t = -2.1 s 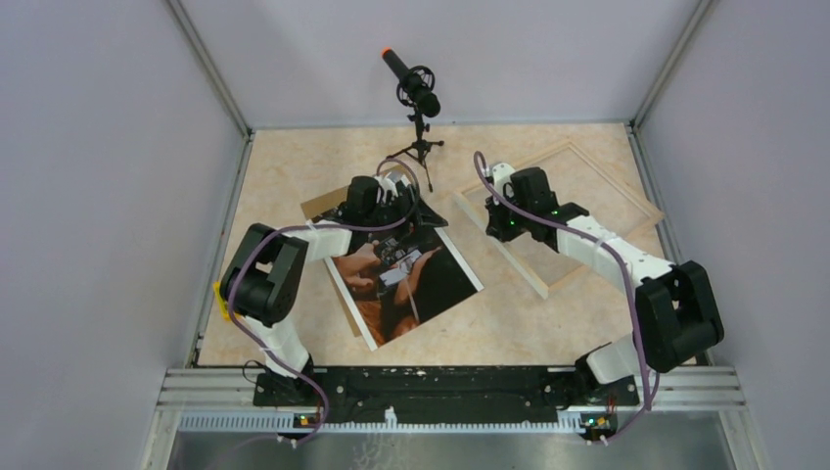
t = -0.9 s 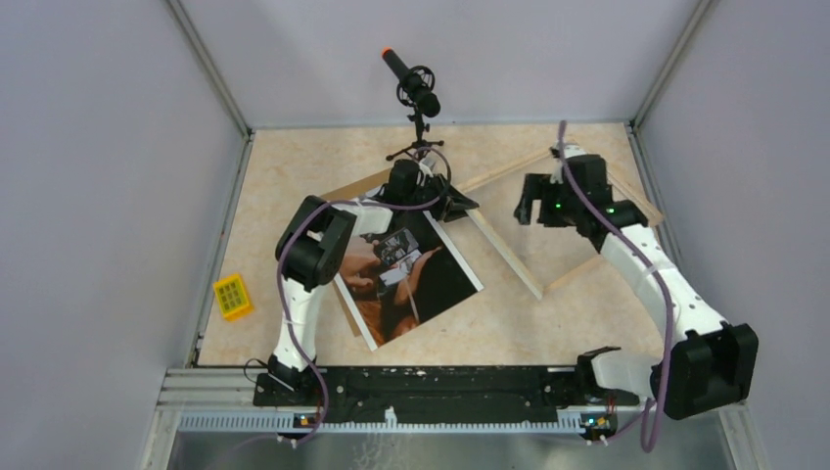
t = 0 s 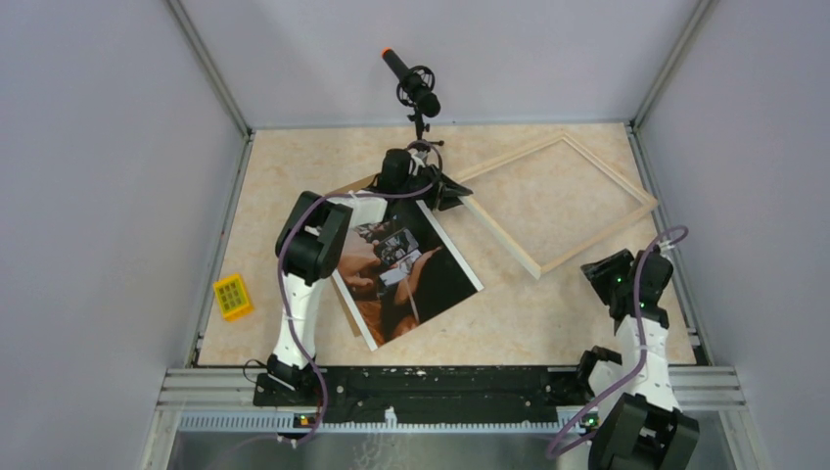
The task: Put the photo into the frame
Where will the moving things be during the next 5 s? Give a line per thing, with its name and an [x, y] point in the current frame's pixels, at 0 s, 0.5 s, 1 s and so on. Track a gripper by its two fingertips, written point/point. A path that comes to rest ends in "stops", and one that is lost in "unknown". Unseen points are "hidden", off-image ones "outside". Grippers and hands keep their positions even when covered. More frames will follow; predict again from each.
wooden picture frame: [554, 197] [555, 196] [556, 195] [561, 191] [568, 183] [569, 182] [566, 185] [561, 192] [559, 199] stops
clear glazing sheet: [558, 212] [558, 212] [558, 212] [558, 212] [558, 212] [559, 216] [567, 230] [585, 241] [582, 233] [559, 211] [542, 226]
robot's left gripper: [468, 197]/[470, 192] [468, 196]/[470, 190] [469, 194]/[470, 188] [476, 194]/[477, 188] [484, 186]/[484, 180] [485, 185]/[486, 180] [481, 188]/[482, 182] [480, 199]/[481, 194] [467, 222]/[478, 200] [427, 200]/[441, 178] [433, 190]/[454, 183]
robot's right gripper: [585, 267]/[593, 278] [563, 260]/[567, 269] [566, 247]/[568, 254] [566, 236]/[566, 237] [558, 241]/[558, 241] [584, 254]/[584, 254] [618, 277]/[618, 277] [684, 248]/[684, 248] [627, 179]/[627, 179] [607, 139]/[607, 139] [601, 214]/[602, 214]

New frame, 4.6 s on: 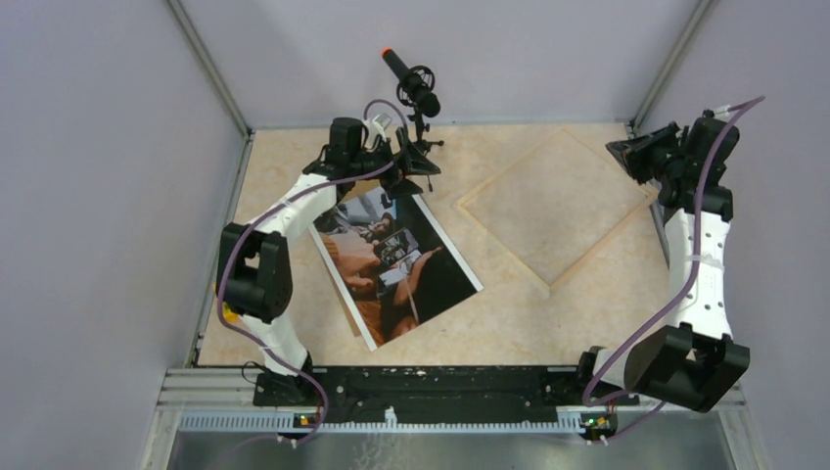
clear glazing sheet: [556, 209] [537, 232] [515, 247] [500, 246] [493, 237] [506, 224] [523, 215] [536, 212] [549, 210] [559, 208] [565, 207]
robot's left gripper: [423, 189]/[439, 171] [435, 199]/[458, 195] [428, 205]/[452, 202] [427, 205]/[451, 202] [426, 205]/[451, 203] [425, 206]/[450, 204] [426, 206]/[451, 204] [427, 207]/[452, 205] stops
robot's right gripper: [610, 145]/[610, 146] [592, 235]/[592, 235] [563, 254]/[566, 260] [547, 246]/[551, 253] [534, 232]/[536, 242] [532, 224]/[532, 224] [565, 204]/[565, 204] [579, 203]/[579, 204] [580, 211]/[580, 212] [584, 217]/[584, 217] [594, 203]/[594, 203]

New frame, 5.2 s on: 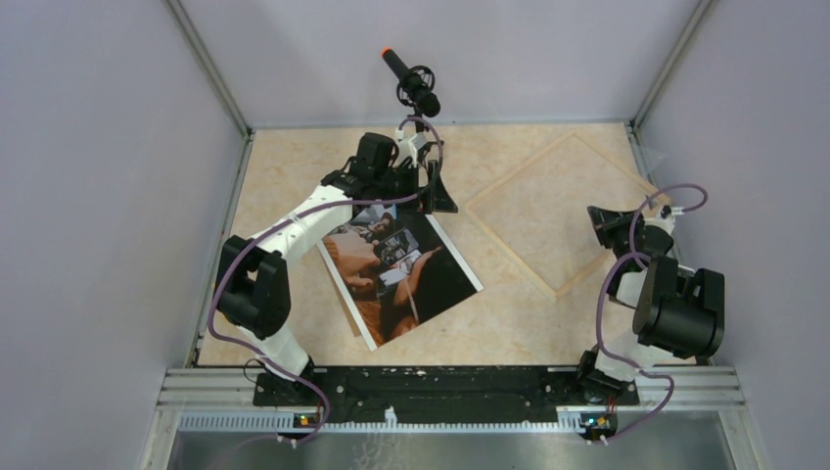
robot's left gripper: [433, 211]/[456, 209] [434, 212]/[458, 210] [435, 212]/[458, 210] [435, 212]/[458, 210] [437, 213]/[460, 211] [439, 228]/[466, 227] [448, 226]/[477, 227] [451, 182]/[481, 180] [449, 185]/[477, 184] [454, 176]/[480, 177] [456, 189]/[481, 186]
robot's right gripper: [592, 207]/[593, 207] [598, 213]/[599, 214] [596, 221]/[596, 221] [603, 223]/[603, 224] [596, 225]/[596, 227] [586, 219]/[587, 231] [573, 225]/[573, 228] [571, 220]/[571, 220] stops

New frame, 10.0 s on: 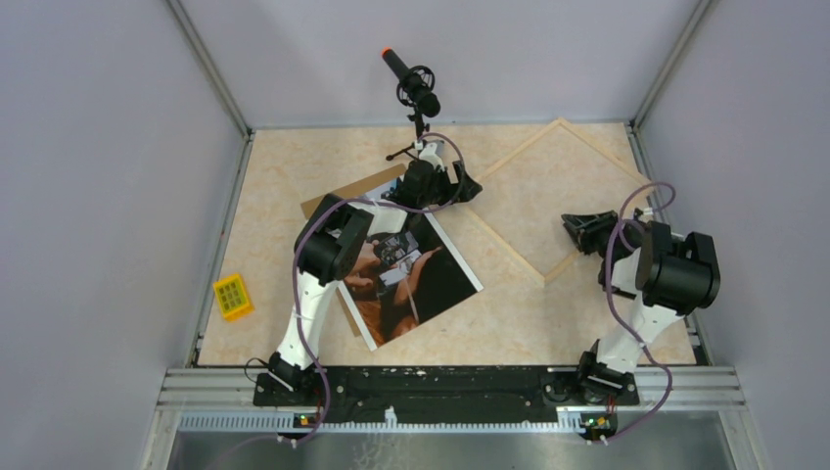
robot's left gripper: [457, 191]/[481, 188] [458, 192]/[482, 189] [459, 192]/[482, 189] [459, 193]/[482, 190] [459, 193]/[482, 190] [459, 193]/[482, 192] [459, 194]/[483, 192] [460, 194]/[484, 193] [459, 194]/[483, 194] [426, 196]/[455, 195] [384, 294]/[413, 290]
robot's right gripper: [564, 216]/[565, 222] [562, 212]/[569, 229] [560, 214]/[577, 238] [564, 218]/[585, 241] [571, 215]/[596, 236] [580, 210]/[604, 230] [580, 219]/[598, 239] [573, 218]/[587, 234] [569, 198]/[593, 215] [481, 221]/[510, 225] [467, 277]/[488, 282]

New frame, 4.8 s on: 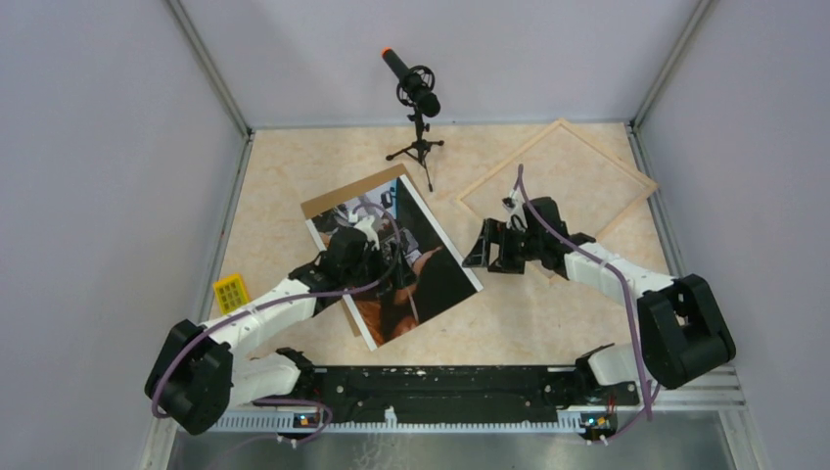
photo print with white back: [392, 257] [392, 257] [392, 257] [394, 255] [396, 253] [490, 223] [588, 191] [568, 198] [564, 197] [565, 194] [559, 196]
robot's left gripper: [389, 280]/[417, 277] [384, 297]/[413, 292] [390, 293]/[417, 289] [392, 293]/[419, 289] [387, 280]/[414, 278] [381, 215]/[411, 221] [389, 213]/[420, 220] [377, 211]/[410, 220] [378, 216]/[412, 226] [380, 216]/[413, 226] [385, 219]/[417, 228]
robot's right gripper: [464, 263]/[487, 268] [472, 283]/[491, 289] [468, 275]/[480, 283] [449, 272]/[455, 276] [462, 256]/[462, 256] [629, 169]/[629, 169] [552, 119]/[552, 119] [490, 185]/[490, 185] [495, 186]/[495, 186] [500, 179]/[500, 179] [475, 187]/[503, 170]

